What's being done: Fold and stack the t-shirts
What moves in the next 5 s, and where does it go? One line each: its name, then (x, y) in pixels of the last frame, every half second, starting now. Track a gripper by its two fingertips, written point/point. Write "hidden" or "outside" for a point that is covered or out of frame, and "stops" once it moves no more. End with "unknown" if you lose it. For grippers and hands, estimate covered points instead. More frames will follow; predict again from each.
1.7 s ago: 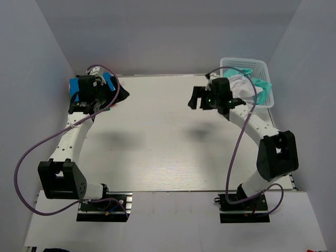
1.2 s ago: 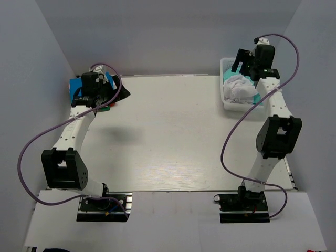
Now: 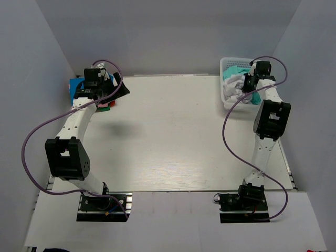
teal t-shirt: (246, 84) (246, 86) (245, 86) (245, 86) (245, 85) (244, 85) (244, 85) (244, 85) (244, 84) (243, 83) (247, 62)
white t-shirt: (238, 89) (252, 61) (243, 63) (237, 64) (221, 62) (216, 64) (227, 75) (238, 86) (240, 92) (239, 94) (248, 66)
robot's left gripper: (115, 98)/(129, 92) (117, 95)/(131, 89) (118, 92)/(131, 86) (118, 91)/(132, 86) (119, 91)/(133, 86) (120, 91)/(133, 86) (120, 92)/(133, 87) (121, 95)/(134, 90) (121, 99)/(134, 93) (121, 99)/(134, 93) (122, 97)/(135, 91)
robot's right gripper: (243, 91)/(243, 91) (266, 34)/(267, 34) (262, 26)/(263, 26) (261, 27)/(262, 27) (230, 28)/(231, 27) (239, 20)/(240, 19) (272, 19)/(273, 19) (240, 73)/(257, 73) (240, 69)/(255, 70) (239, 88)/(240, 88) (248, 59)/(249, 59)

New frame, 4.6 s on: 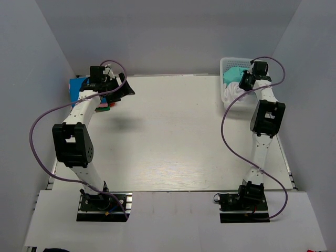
teal t-shirt: (243, 82) (248, 56) (255, 43) (248, 73) (246, 81) (246, 81) (246, 81) (246, 80) (246, 79) (254, 66) (275, 32)
white t-shirt: (239, 95) (251, 57) (256, 53) (243, 83) (240, 90) stops
robot's left gripper: (121, 99)/(134, 93) (122, 96)/(135, 90) (124, 93)/(136, 88) (124, 94)/(136, 89) (125, 95)/(138, 89) (127, 96)/(139, 90) (126, 97)/(139, 91) (126, 99)/(138, 93) (126, 100)/(138, 94) (126, 100)/(138, 94) (125, 93)/(138, 88)
robot's right gripper: (238, 87)/(239, 88) (258, 37)/(260, 37) (268, 19)/(270, 19) (248, 43)/(265, 46) (243, 64)/(257, 67) (245, 80)/(257, 86) (248, 83)/(260, 91) (250, 78)/(261, 85) (248, 86)/(248, 86) (262, 62)/(262, 62) (279, 18)/(279, 18)

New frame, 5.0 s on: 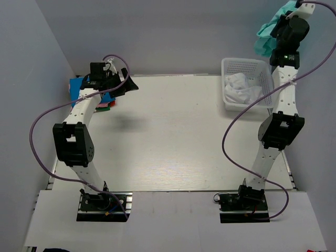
teal t-shirt: (276, 31) (199, 52) (155, 125) (153, 128) (153, 128) (153, 127) (154, 109) (166, 47) (161, 110) stops
robot's left gripper: (125, 93)/(138, 88) (124, 90)/(136, 85) (116, 109)/(130, 103) (116, 137)/(131, 129) (120, 147)/(131, 138) (125, 136)/(125, 136) (123, 99)/(123, 99) (119, 40)/(119, 40) (131, 116)/(131, 116) (131, 125)/(131, 125) (131, 126)/(131, 126)
robot's right gripper: (280, 20)/(280, 20) (202, 38)/(202, 38) (202, 108)/(216, 111) (180, 112)/(194, 112) (163, 119)/(176, 116) (167, 120)/(167, 120) (169, 87)/(169, 87) (199, 32)/(204, 31) (190, 122)/(202, 122) (181, 111)/(193, 112) (184, 117)/(193, 117)

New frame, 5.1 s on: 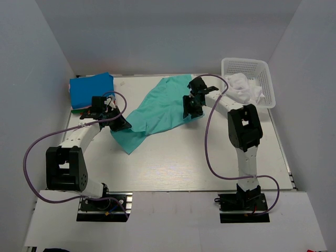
teal t-shirt: (160, 112) (160, 112) (161, 107) (159, 101) (159, 101) (158, 101) (157, 102) (156, 103) (161, 96) (162, 81) (155, 107)
robot's left gripper: (131, 126)/(131, 126) (131, 124)/(131, 124) (127, 92)/(127, 92) (130, 92)/(130, 92) (128, 106)/(128, 106) (128, 113)/(128, 113) (128, 114)/(128, 114) (126, 103)/(126, 103) (124, 97)/(124, 97) (114, 45)/(114, 45) (126, 139)/(126, 139)
robot's right gripper: (184, 117)/(191, 118) (187, 119)/(187, 119) (187, 75)/(187, 75) (182, 87)/(191, 86) (166, 113)/(179, 113) (169, 118)/(177, 118) (172, 115)/(172, 115) (177, 93)/(177, 93) (191, 98)/(191, 98) (222, 35)/(222, 35) (209, 148)/(209, 148)

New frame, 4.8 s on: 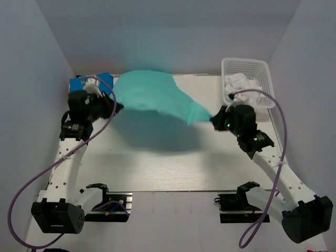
teal t-shirt: (154, 96) (156, 126) (157, 150) (157, 149) (155, 145) (152, 147) (150, 150) (150, 150) (152, 150) (161, 151) (155, 154)
robot's left gripper: (122, 104)/(122, 104) (116, 152)/(131, 143) (120, 143)/(133, 134) (118, 145)/(132, 136) (120, 135)/(133, 127) (119, 135)/(133, 127) (118, 145)/(132, 137) (118, 145)/(132, 137) (118, 148)/(131, 140) (119, 156)/(132, 146) (117, 165)/(131, 155)
robot's right gripper: (211, 118)/(211, 118) (204, 149)/(213, 151) (187, 112)/(195, 113) (193, 122)/(200, 122) (194, 121)/(194, 121) (158, 130)/(159, 129) (163, 141)/(175, 134) (176, 139)/(185, 136) (179, 138)/(179, 138) (200, 141)/(200, 141) (212, 140)/(217, 141)

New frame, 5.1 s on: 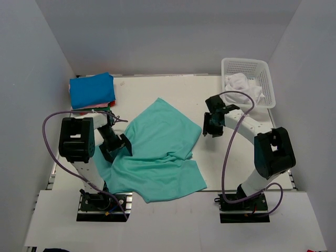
teal t-shirt: (151, 155) (151, 154) (158, 142) (158, 141) (158, 141) (158, 141) (159, 140) (161, 139) (163, 137) (164, 137) (166, 129)
robot's left gripper: (116, 165)/(131, 156) (113, 158)/(128, 150) (119, 133)/(132, 126) (119, 135)/(133, 128) (117, 136)/(131, 129) (115, 138)/(130, 131) (113, 139)/(127, 132) (111, 140)/(126, 133) (111, 123)/(126, 117) (112, 144)/(126, 135) (119, 112)/(132, 105)
robot's right gripper: (205, 135)/(212, 136) (197, 132)/(199, 132) (200, 102)/(200, 102) (159, 132)/(173, 126) (175, 112)/(190, 110) (189, 119)/(203, 116) (204, 125)/(219, 124) (226, 143)/(241, 149) (213, 112)/(229, 118) (176, 105)/(189, 106) (189, 117)/(203, 119)

